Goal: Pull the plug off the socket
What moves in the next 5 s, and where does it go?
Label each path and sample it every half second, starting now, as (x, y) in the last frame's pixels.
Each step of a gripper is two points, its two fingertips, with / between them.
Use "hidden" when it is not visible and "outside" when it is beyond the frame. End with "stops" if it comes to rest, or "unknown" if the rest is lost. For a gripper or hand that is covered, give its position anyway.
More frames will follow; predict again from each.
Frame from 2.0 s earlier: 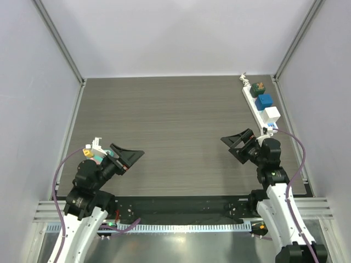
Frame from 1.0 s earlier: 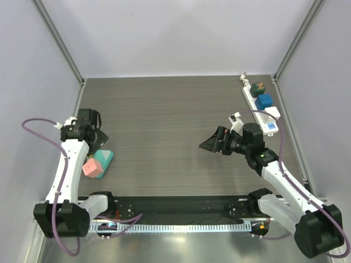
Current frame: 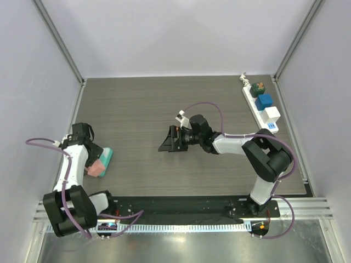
teal triangular socket: (100, 159) (112, 154) (138, 159) (158, 169) (160, 167) (159, 167) (158, 167) (157, 166) (158, 164) (164, 161) (168, 160)
pink cube plug: (95, 167) (109, 162) (131, 167) (148, 175) (151, 175) (151, 175) (151, 175) (150, 174) hidden (154, 168) (153, 167)
small yellow plug: hidden hidden hidden (151, 157) (154, 155) (153, 155) (152, 155) (149, 155) (150, 151) (156, 148) (160, 148)
robot's left gripper: (86, 173)/(97, 158) (100, 164)/(109, 153) (124, 165)/(135, 158) (143, 169)/(161, 165) (142, 169)/(158, 166) (145, 173)/(159, 172) (146, 174)/(158, 173) (145, 175)/(157, 172) (144, 171)/(157, 171) (147, 169)/(158, 170) (147, 165)/(159, 165)
robot's right gripper: (159, 150)/(168, 151) (160, 151)/(169, 152) (165, 154)/(176, 156) (167, 161)/(179, 163) (165, 172)/(175, 175) (162, 167)/(170, 170) (163, 168)/(168, 170) (163, 166)/(167, 168) (162, 164)/(167, 166) (169, 162)/(173, 164) (174, 162)/(179, 163)

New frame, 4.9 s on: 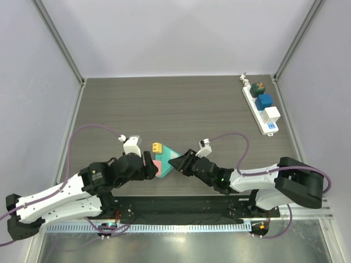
teal triangular socket: (166, 159) (184, 162) (190, 164) (188, 166) (186, 165) (181, 167) (178, 170) stops
pink cube plug: (154, 168) (149, 162) (145, 168) (144, 143) (160, 125) (162, 133) (163, 138) stops
small yellow plug: (157, 148) (174, 151) (180, 153) (177, 156) (176, 156) (171, 157) (167, 161) (166, 163) (167, 162) (167, 160) (168, 159)
robot's left gripper: (145, 168)/(157, 169) (143, 161)/(156, 161) (137, 168)/(150, 168) (137, 149)/(148, 145) (152, 127)/(165, 123) (145, 123)/(161, 119) (155, 158)/(168, 157) (157, 160)/(169, 159) (164, 162)/(170, 161) (166, 160)/(171, 159) (167, 159)/(172, 158)
robot's right gripper: (170, 161)/(175, 163) (185, 161)/(190, 163) (193, 163)/(198, 164) (191, 165)/(195, 166) (190, 164)/(195, 165) (186, 164)/(190, 165) (182, 168)/(186, 169) stops

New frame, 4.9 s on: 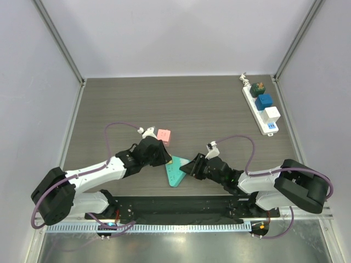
teal triangular socket: (176, 169) (177, 166) (187, 162) (197, 162) (197, 163) (196, 165) (196, 165) (200, 150) (206, 122) (200, 98) (189, 91)
small yellow plug: (167, 159) (168, 157) (175, 160) (155, 145) (149, 138) stops
robot's left gripper: (167, 159)/(171, 158) (165, 161)/(169, 159) (175, 163)/(179, 163) (156, 149)/(160, 149) (144, 139)/(147, 136) (146, 140)/(154, 132) (143, 146)/(154, 134) (141, 133)/(154, 122) (141, 128)/(156, 120) (146, 126)/(162, 119) (139, 119)/(155, 114)
robot's right gripper: (181, 168)/(185, 170) (180, 169)/(185, 170) (194, 161)/(198, 163) (201, 162)/(205, 164) (202, 163)/(207, 165) (201, 165)/(205, 167) (200, 164)/(205, 166) (205, 156)/(209, 159) (210, 120)/(214, 123) (204, 97)/(207, 100) (195, 86)/(198, 90)

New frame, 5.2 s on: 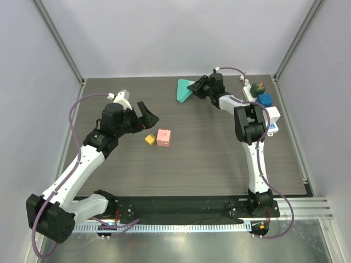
white power strip: (260, 110) (260, 110) (260, 110) (260, 110) (259, 110) (254, 110) (249, 111) (248, 110) (247, 109) (242, 107) (231, 111)
white cube plug: (271, 115) (271, 115) (271, 115) (271, 115) (270, 115) (263, 115) (256, 116) (252, 116) (250, 114) (245, 112) (233, 116)
blue cube plug: (264, 102) (264, 102) (264, 102) (264, 102) (263, 102) (258, 102) (254, 102) (252, 102) (252, 101) (247, 99) (236, 103)
dark green cube plug: (258, 89) (258, 89) (258, 89) (258, 89) (257, 89) (254, 90) (252, 90) (253, 90) (253, 89) (249, 88) (237, 92)
robot's left gripper: (143, 123)/(158, 118) (149, 147)/(160, 144) (151, 154)/(159, 155) (153, 156)/(161, 156) (151, 155)/(161, 154) (151, 155)/(162, 154) (151, 157)/(162, 156) (150, 158)/(161, 158) (151, 160)/(161, 160) stops
robot's right gripper: (188, 88)/(192, 91) (189, 87)/(201, 94) (253, 82)/(267, 94) (270, 101)/(283, 115) (270, 106)/(282, 119) (262, 109)/(270, 123) (241, 114)/(251, 126) (241, 122)/(256, 131) (238, 125)/(254, 132) (231, 123)/(246, 128) (219, 128)/(235, 133)

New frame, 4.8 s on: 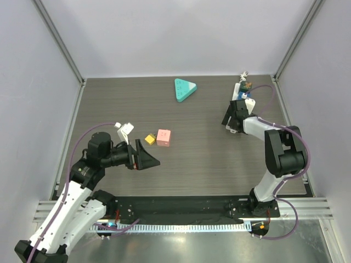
teal triangular socket: (184, 89) (178, 91) (171, 93) (168, 94) stops
white power strip: (238, 107) (216, 120) (193, 132) (187, 140) (186, 142) (186, 142) (186, 142) (190, 139) (196, 140) (198, 141) (199, 141)
white cube plug: (240, 112) (220, 125) (199, 139) (194, 147) (194, 148) (194, 148) (194, 148) (195, 146) hidden hidden hidden
blue cube plug: (244, 99) (221, 112) (197, 125) (189, 132) hidden (189, 133) (189, 133) hidden (198, 131) stops
dark green cube plug: (245, 88) (220, 99) (195, 111) (185, 117) (184, 118) (184, 118) (184, 118) (190, 117) (197, 118) stops
robot's left gripper: (150, 161)/(160, 162) (152, 161)/(161, 158) (144, 151)/(154, 147) (153, 143)/(167, 140) (181, 141)/(200, 141) (185, 148)/(205, 149) (184, 148)/(204, 148) (189, 150)/(201, 150) (193, 152)/(205, 152) stops
robot's right gripper: (226, 124)/(241, 130) (199, 142)/(215, 144) (187, 156)/(204, 157) (187, 165)/(204, 163) (217, 142)/(230, 147) (216, 150)/(228, 155) (213, 156)/(225, 161) (206, 159)/(217, 164) (202, 160)/(210, 164) (201, 161)/(208, 165) (201, 162)/(204, 164)

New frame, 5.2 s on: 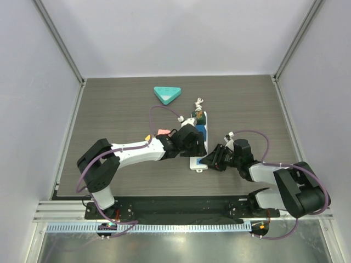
white power strip: (199, 141) (202, 141) (208, 135) (210, 135) (210, 135) (210, 135) (210, 135) (209, 135) (208, 135) stops
white cube plug: hidden hidden (203, 143) (155, 136) (129, 141) (130, 137) (131, 136) (131, 138) stops
blue cube plug: (199, 132) (201, 133) (207, 127) (208, 127) (208, 127) (208, 127) (207, 127) (206, 127) (205, 127) (203, 128) (202, 130)
dark green cube plug: (199, 118) (201, 118) (208, 112) (209, 112) (209, 112) (209, 112) (209, 112) (208, 112) (206, 112) (204, 112) (202, 115)
robot's left gripper: (194, 153)/(206, 153) (196, 154)/(207, 154) (196, 148)/(208, 149) (154, 142)/(164, 139) (127, 146)/(132, 137) (130, 142)/(133, 132) (131, 142)/(135, 131) (124, 149)/(129, 134) (124, 146)/(132, 133) (163, 130)/(175, 124) (194, 124)/(209, 122)
robot's right gripper: (201, 161)/(204, 164) (204, 162)/(207, 165) (206, 155)/(210, 158) (210, 154)/(214, 157) (210, 154)/(214, 157) (209, 155)/(214, 158) (209, 155)/(213, 158) (208, 155)/(213, 158) (208, 155)/(212, 158) (207, 155)/(211, 158) (207, 157)/(211, 160)

